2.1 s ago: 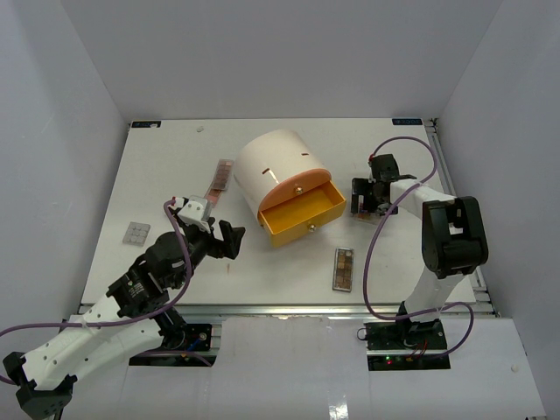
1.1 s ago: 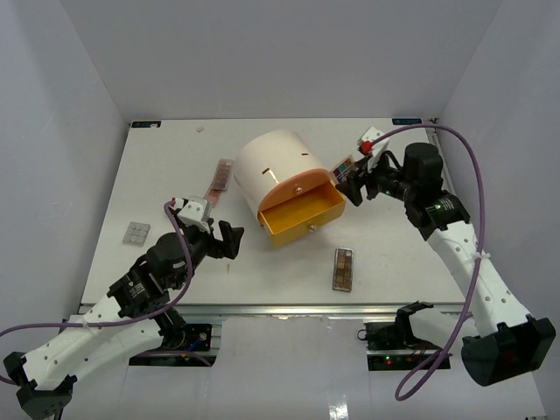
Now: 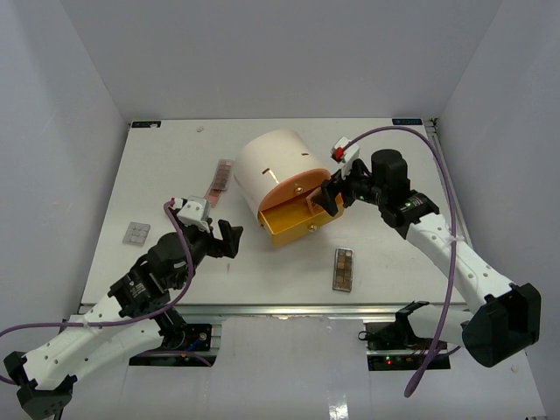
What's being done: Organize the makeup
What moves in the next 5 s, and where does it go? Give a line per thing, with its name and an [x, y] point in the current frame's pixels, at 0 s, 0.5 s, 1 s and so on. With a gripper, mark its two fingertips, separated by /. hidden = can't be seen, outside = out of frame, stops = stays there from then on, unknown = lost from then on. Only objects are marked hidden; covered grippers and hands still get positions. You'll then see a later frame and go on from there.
long clear mauve eyeshadow palette: [222, 174] [222, 174] [222, 174] [222, 174] [222, 174] [221, 173] [210, 169] [224, 172] [271, 181] [308, 189] [308, 188]
robot's left gripper: [213, 218]/[241, 226] [214, 216]/[240, 221] [203, 181]/[223, 177] [211, 174]/[233, 171] [217, 177]/[238, 178] [217, 174]/[232, 175] [199, 166]/[215, 166] [206, 163]/[225, 163] [286, 192]/[302, 205] [290, 193]/[303, 207] [288, 188]/[306, 209]
robot's right gripper: [313, 198]/[331, 177] [334, 210]/[352, 183] [347, 225]/[361, 200] [347, 225]/[361, 202] [347, 225]/[361, 202] [348, 224]/[362, 202] [349, 224]/[364, 201] [353, 223]/[368, 201] [357, 220]/[373, 199] stops

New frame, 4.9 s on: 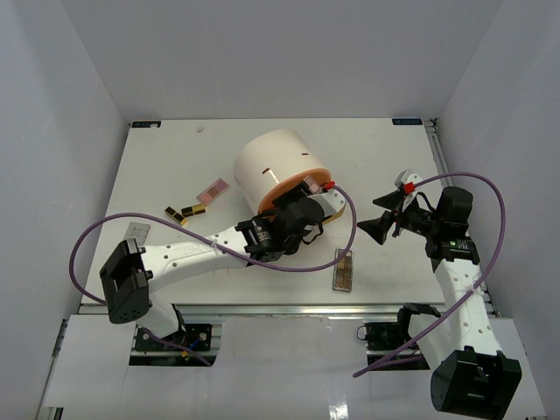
long clear mauve eyeshadow palette: [308, 188] hidden [296, 207] [296, 207] [296, 207] [296, 207] [296, 207] [295, 208] [299, 210] [305, 207] [305, 207]
robot's left gripper: [289, 191]/[303, 207] [289, 188]/[309, 211] [237, 187]/[266, 202] [207, 218]/[232, 226] [200, 221]/[226, 227] stops
robot's right gripper: [358, 222]/[373, 201] [359, 222]/[374, 201] [354, 224]/[366, 198] [317, 204]/[327, 177] [304, 195]/[312, 175] [301, 196]/[306, 183] [300, 198]/[304, 188] [302, 197]/[304, 193] [308, 201]/[310, 197] [323, 203]/[325, 199] [328, 205]/[332, 198]

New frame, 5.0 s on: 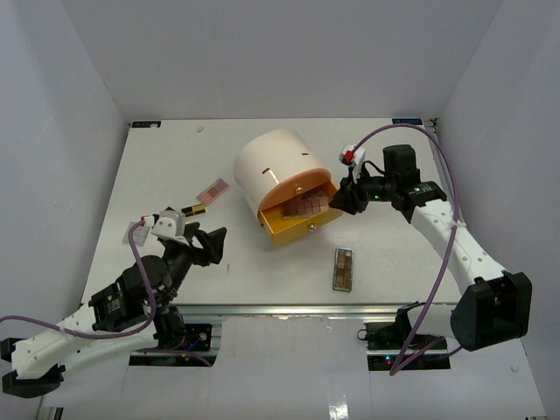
long brown eyeshadow palette: [343, 270] [343, 270] [343, 270] [343, 270] hidden hidden hidden [319, 246] [303, 203] hidden hidden
robot's right gripper: [329, 204]/[333, 197] [338, 219]/[343, 197] [355, 274]/[342, 242] [355, 282]/[333, 261] [354, 279]/[330, 262] [352, 280]/[331, 268] [344, 282]/[329, 269] [329, 251]/[323, 229] [314, 209]/[314, 186] [310, 210]/[311, 189] [308, 208]/[311, 186]

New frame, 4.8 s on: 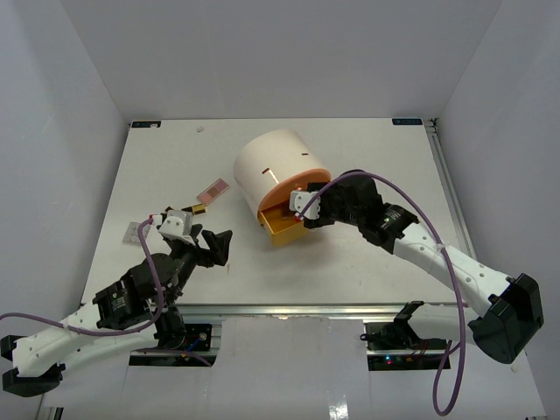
pink blush palette: [213, 192] [213, 192] [213, 192] [213, 192] [213, 192] [213, 192] [213, 192] [210, 190] [194, 180] [211, 173] [272, 184]
robot's left gripper: [203, 224]/[231, 230] [203, 224]/[232, 230] [206, 224]/[235, 231] [201, 206]/[232, 211] [190, 193]/[216, 190] [195, 188]/[219, 192] [200, 190]/[221, 197] [205, 188]/[220, 193] [190, 187]/[204, 189] [187, 157]/[203, 158] [268, 192]/[282, 203]
robot's right gripper: [309, 208]/[311, 188] [309, 214]/[312, 185] [317, 212]/[327, 179] [346, 221]/[360, 194] [348, 230]/[359, 202] [349, 230]/[360, 202] [350, 229]/[361, 201] [351, 229]/[362, 201] [352, 229]/[364, 202] [353, 230]/[364, 203] [356, 228]/[368, 202]

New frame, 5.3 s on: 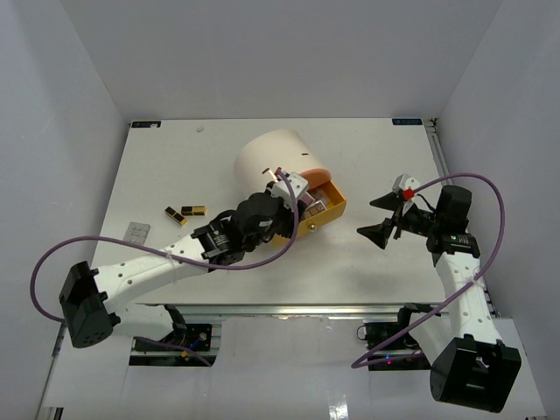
pink blush palette: [304, 202] hidden hidden [302, 199] hidden [283, 213] stops
robot's left gripper: [288, 202]/[303, 213] [292, 198]/[307, 209] [293, 196]/[306, 210] [289, 195]/[303, 214] [278, 191]/[303, 213] [183, 190]/[213, 184] [151, 239]/[168, 216] [132, 252]/[144, 228] [128, 248]/[139, 224] [132, 239]/[142, 215] [135, 238]/[144, 214]

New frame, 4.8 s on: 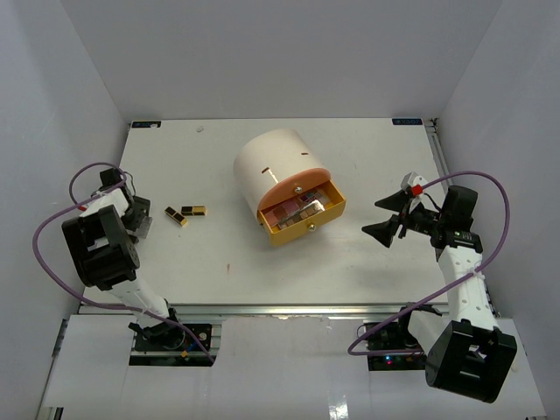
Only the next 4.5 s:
square gray eyeshadow palette: [140, 226] [140, 225] [141, 224] [146, 221] [203, 188] [264, 191] hidden hidden hidden hidden
robot's left gripper: [135, 240]/[144, 216] [133, 235]/[142, 212] [133, 234]/[141, 215] [141, 230]/[150, 209] [193, 179]/[209, 167] [252, 189]/[271, 188] [282, 198]/[309, 198] [279, 192]/[306, 187] [277, 205]/[303, 201] [279, 204]/[310, 202]

